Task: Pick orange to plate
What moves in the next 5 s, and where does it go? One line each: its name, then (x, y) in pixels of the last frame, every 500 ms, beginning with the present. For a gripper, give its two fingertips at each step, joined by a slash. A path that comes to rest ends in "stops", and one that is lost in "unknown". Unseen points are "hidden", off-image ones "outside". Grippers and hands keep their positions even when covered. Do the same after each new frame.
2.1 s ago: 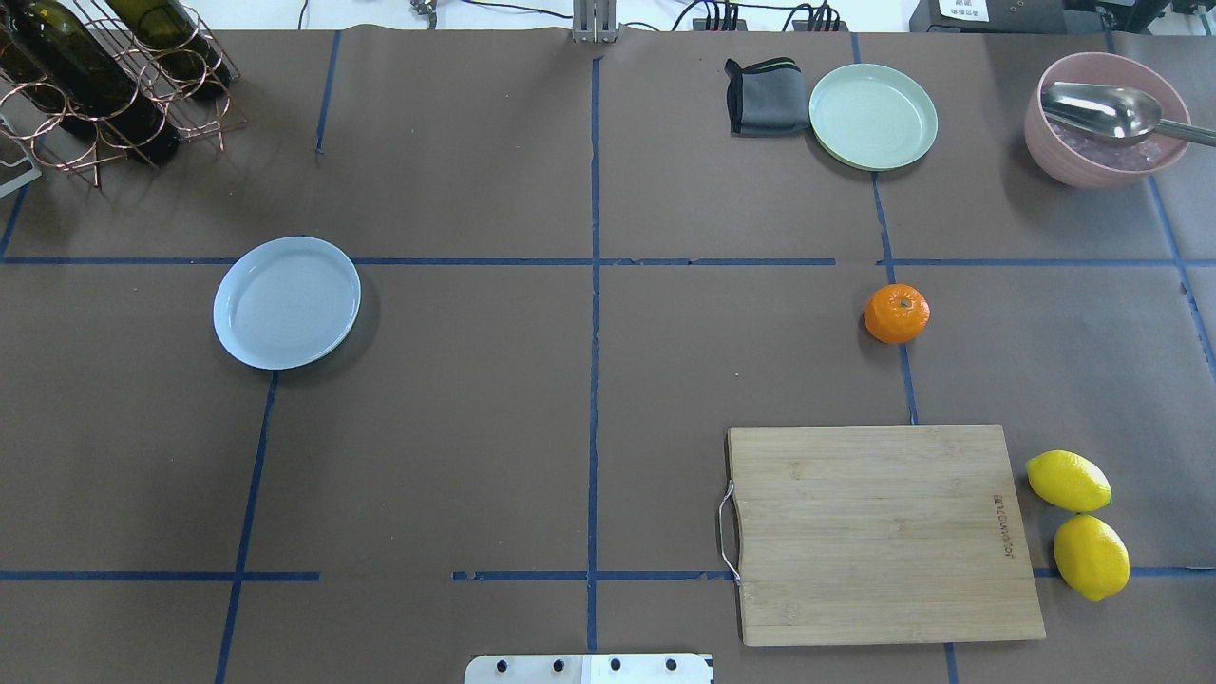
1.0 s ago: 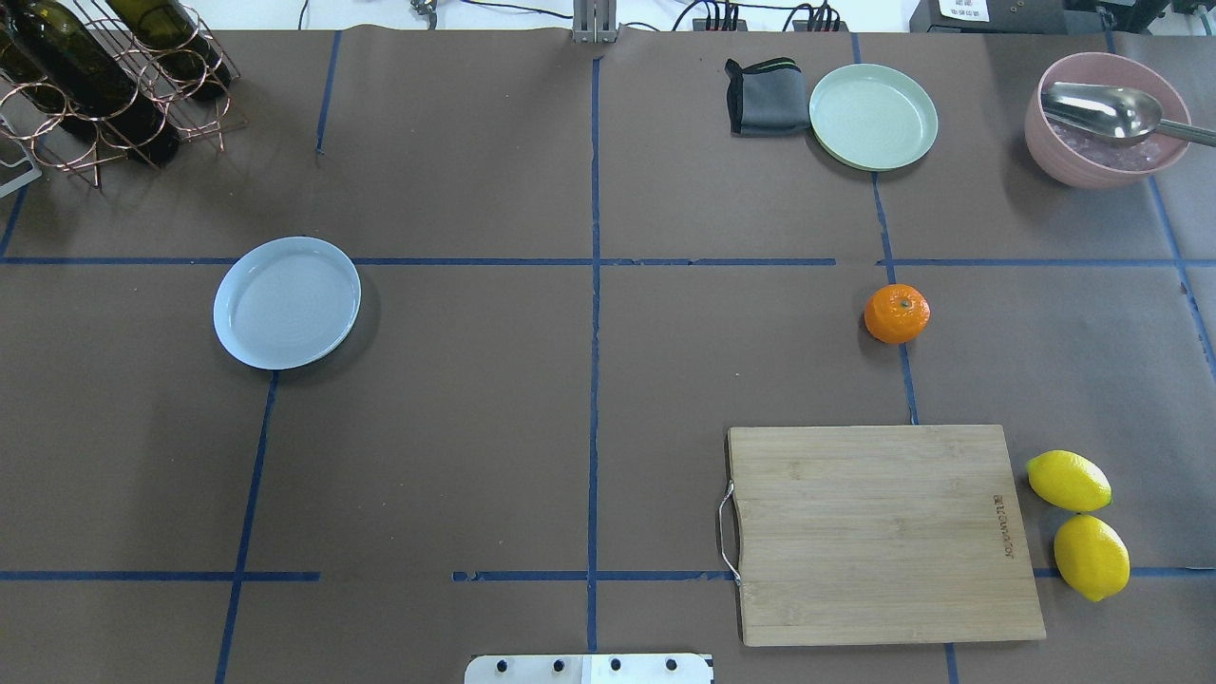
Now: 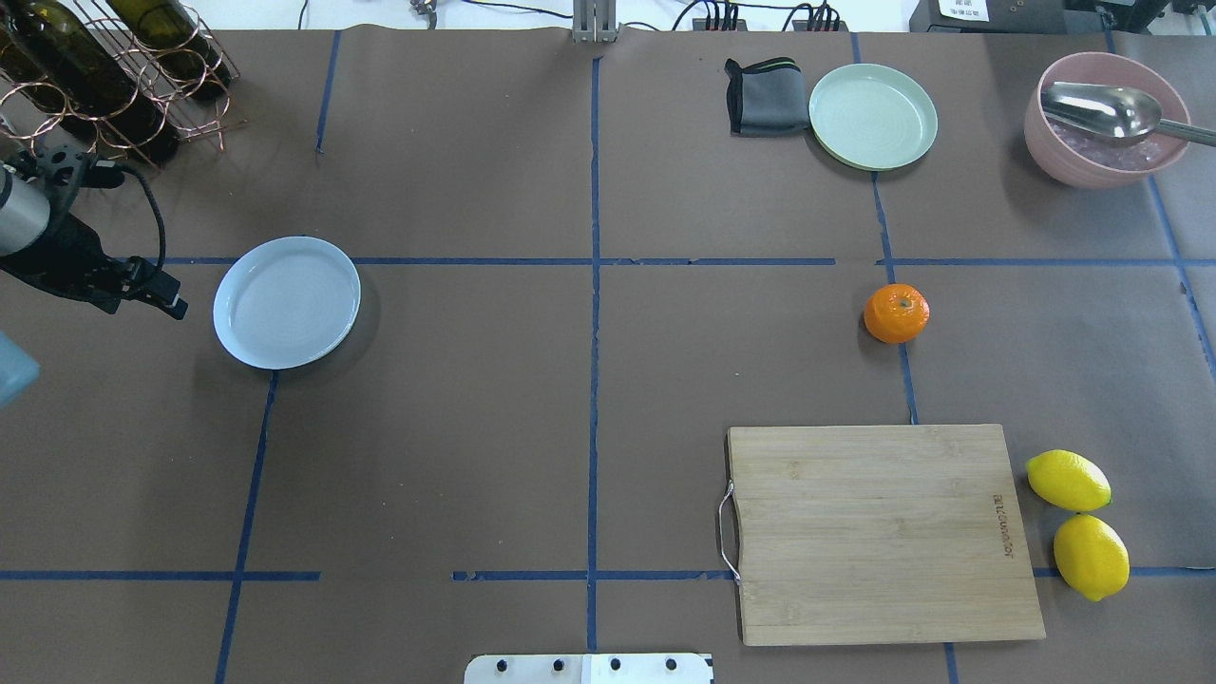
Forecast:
light blue plate: (287, 302) (287, 302) (288, 308) (290, 328) (312, 325) (483, 318) (536, 330) (575, 344) (600, 353) stops
robot's left gripper: (121, 308)/(184, 314) (170, 315)/(232, 321) (193, 324)/(250, 332) (223, 331)/(234, 333) (275, 299)/(278, 299) (410, 313)/(411, 313) (504, 362)/(506, 362) (527, 362)/(529, 362) (514, 359)/(551, 351) (473, 357)/(522, 345) (451, 352)/(499, 340)
robot's right gripper: outside outside outside outside outside outside outside outside outside (1094, 322)/(1151, 309) (957, 310)/(1025, 303)

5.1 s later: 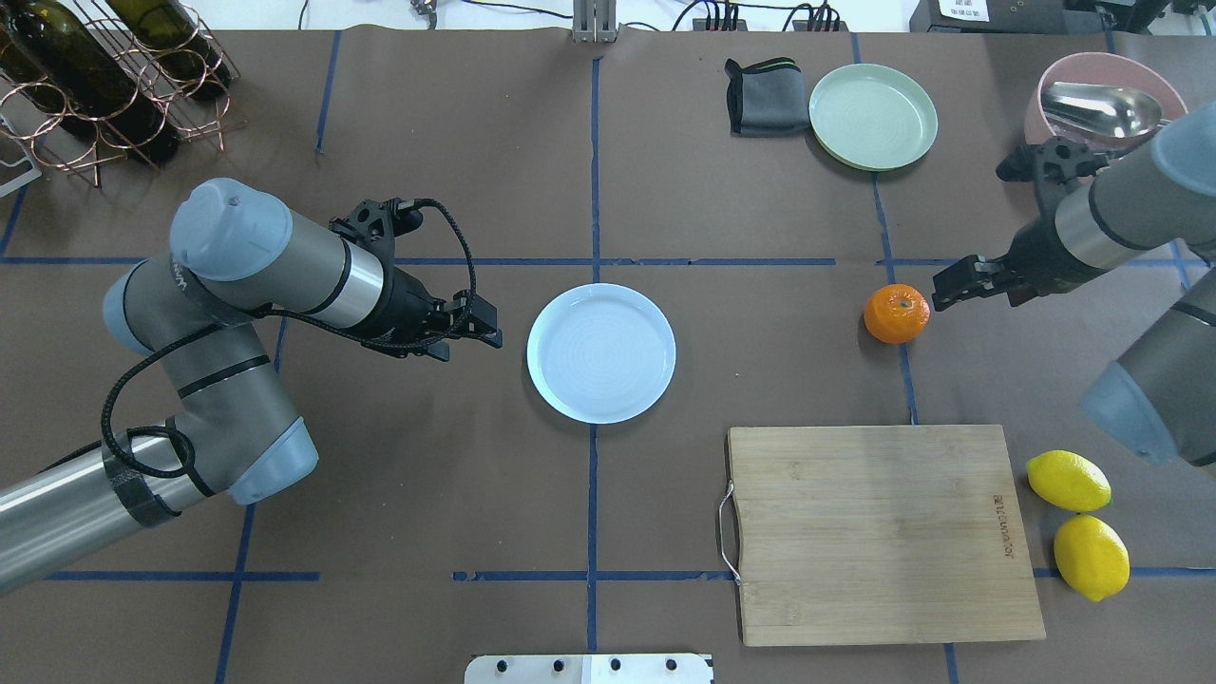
orange: (897, 313) (897, 313) (897, 313) (892, 313) (886, 313) (880, 313) (799, 311) (698, 314) (639, 332) (612, 347) (606, 343)
robot's right gripper: (937, 305)/(1006, 300) (896, 305)/(963, 302) (875, 318)/(942, 311) (867, 317)/(934, 311) (861, 318)/(925, 312) (857, 315)/(908, 315) (774, 294)/(828, 304) (643, 308)/(696, 332) (598, 337)/(648, 361) (589, 336)/(638, 358) (585, 331)/(633, 353)

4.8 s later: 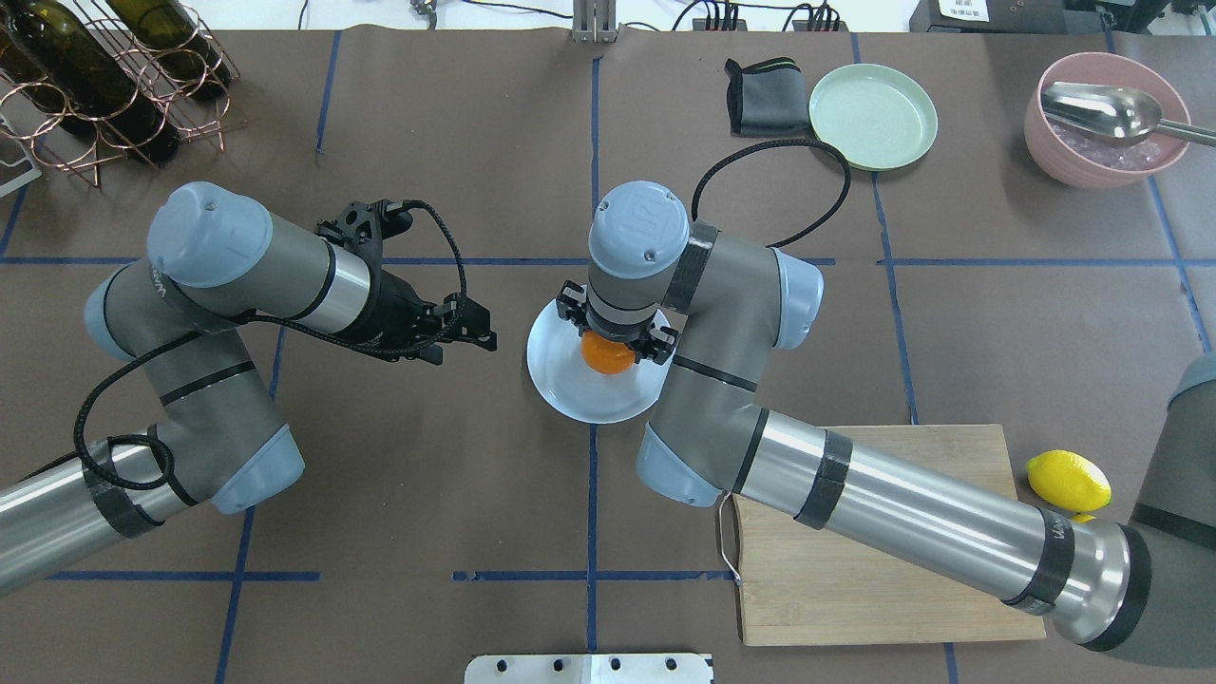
robot's left gripper: (441, 356)/(492, 343) (441, 357)/(492, 344) (443, 359)/(495, 346) (446, 355)/(498, 342) (353, 315)/(404, 309) (162, 259)/(211, 272) outside outside outside outside outside
robot's right gripper: (586, 332)/(635, 355) (575, 325)/(636, 353) (610, 308)/(676, 341) (776, 287)/(845, 321) (995, 292)/(1068, 306) (1174, 279)/outside outside outside outside outside outside

